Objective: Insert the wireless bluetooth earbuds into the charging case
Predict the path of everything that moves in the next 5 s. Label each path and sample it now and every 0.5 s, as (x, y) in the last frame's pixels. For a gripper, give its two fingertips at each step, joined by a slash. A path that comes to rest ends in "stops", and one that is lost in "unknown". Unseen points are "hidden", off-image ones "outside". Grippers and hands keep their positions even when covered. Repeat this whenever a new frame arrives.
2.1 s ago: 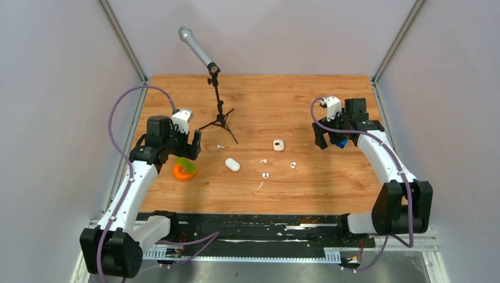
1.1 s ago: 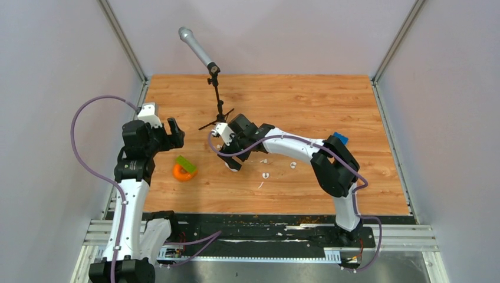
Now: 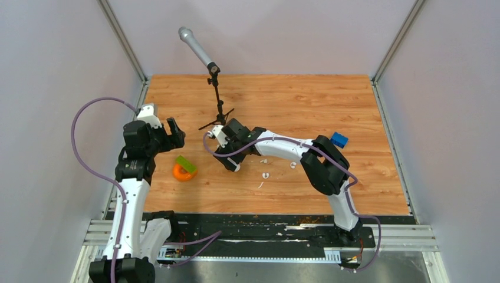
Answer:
white oval charging case: (233, 165) hidden hidden (231, 164) (231, 164) (230, 163) hidden (241, 105) stops
robot's left gripper: (164, 137)/(183, 133) (164, 139)/(183, 134) (165, 139)/(184, 134) (165, 139)/(184, 134) (167, 139)/(185, 134) (171, 140)/(188, 134) (204, 119)/(218, 122) (227, 103)/(238, 115) (234, 102)/(242, 111) (238, 103)/(244, 111) (242, 106)/(244, 109)
robot's right gripper: (228, 168)/(237, 155) (231, 170)/(238, 155) (234, 171)/(237, 158) (233, 168)/(237, 158) (234, 168)/(238, 158) (238, 164)/(240, 157) (250, 125)/(253, 115) (245, 112)/(248, 101) stops

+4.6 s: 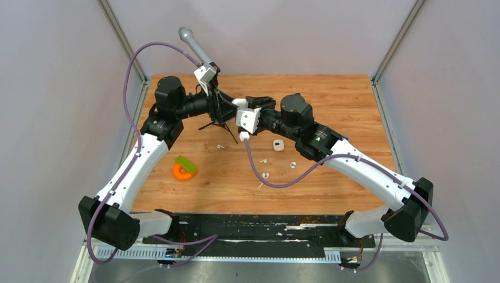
white oval charging case: (241, 102) (242, 102) (240, 125) (242, 127) (244, 129) (246, 130) stops
robot's left gripper: (239, 103)/(245, 110) (243, 105)/(245, 108) (240, 124)/(242, 128) (244, 129)/(245, 135) (248, 128)/(249, 134) (246, 129)/(248, 139) stops
robot's right gripper: (243, 110)/(245, 99) (242, 117)/(246, 96) (260, 107)/(263, 83) (253, 134)/(252, 122) (252, 132)/(251, 127) (254, 133)/(254, 127) (255, 133)/(255, 127) (254, 133)/(254, 127) (253, 133)/(255, 124) (252, 128)/(254, 120) (251, 123)/(253, 116)

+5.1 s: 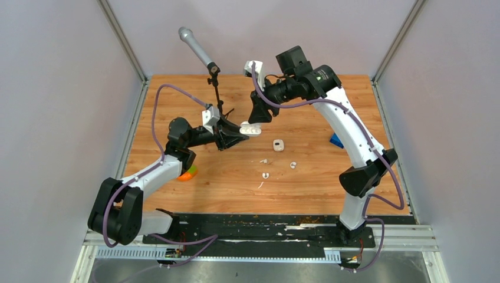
white oval charging case: (250, 129) (245, 125) (237, 125) (235, 128) (234, 128) stops
robot's left gripper: (248, 132)/(249, 136) (244, 130)/(245, 134) (233, 129)/(235, 134) (232, 132)/(234, 136) (231, 132)/(233, 136) stops
robot's right gripper: (250, 121)/(252, 113) (266, 114)/(269, 105) (290, 126)/(295, 116) (294, 137)/(295, 131) (290, 145)/(290, 141) (289, 153)/(286, 147) (289, 159)/(287, 155) (291, 161)/(289, 157) stops

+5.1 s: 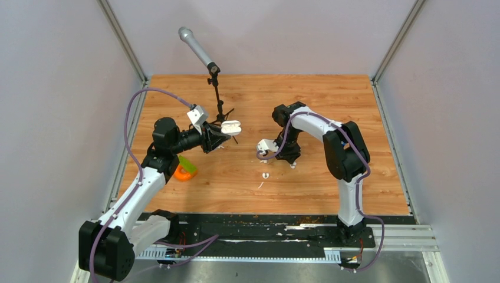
white earbud: (293, 165) (294, 165) (295, 166) (296, 167) (295, 166) (295, 166) (295, 166) (296, 166) (298, 167) (300, 166) (290, 147)
robot's right gripper: (291, 163)/(289, 159) (293, 165)/(290, 161) (294, 166)/(292, 162) (297, 166)/(295, 163) (296, 164)/(294, 161) (295, 162)/(293, 159) (295, 163)/(293, 160) (296, 166)/(294, 163) (297, 167)/(296, 165) (299, 167)/(298, 167) (296, 158)/(296, 157)

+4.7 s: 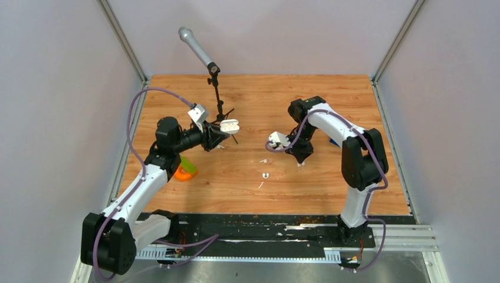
white oval charging case: (229, 127) (233, 125) (239, 127) (244, 130) (247, 131) (247, 131) (247, 131) (247, 130) (246, 130) (243, 127) (239, 124)
white earbud: (301, 163) (279, 132) hidden hidden hidden hidden hidden hidden (250, 131) (247, 128) (243, 126)
robot's left gripper: (226, 131)/(229, 134) (230, 130)/(233, 133) (236, 130)/(238, 133) (243, 133)/(245, 137) (244, 133)/(245, 137) (243, 134)/(245, 138) (244, 133)/(245, 137) (244, 133)/(245, 137) (243, 133)/(245, 137) (242, 132)/(244, 136) (236, 129)/(238, 132)
robot's right gripper: (300, 163)/(300, 162) (282, 135)/(282, 134) (252, 125)/(252, 124) (242, 127)/(242, 126) (240, 129)/(240, 128) (241, 130)/(241, 129) (242, 128)/(242, 127) (242, 130)/(242, 128) (244, 128)/(244, 119) (273, 132)/(274, 127) (277, 171)/(276, 168)

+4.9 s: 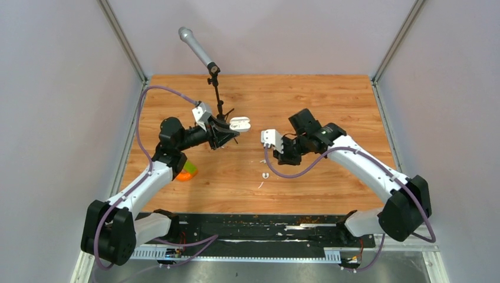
white earbud: (266, 175) (266, 175) (266, 175) (266, 175) (266, 175) hidden hidden (269, 151) (260, 133) (252, 118) hidden
robot's right gripper: (278, 164)/(278, 161) (266, 175)/(266, 173) (264, 179)/(264, 177) (264, 179)/(263, 176) (264, 179)/(263, 174) (263, 175)/(262, 172) (262, 172)/(262, 170) (268, 156)/(268, 155) (263, 127)/(263, 126) (251, 119)/(251, 117) (242, 130)/(242, 129)

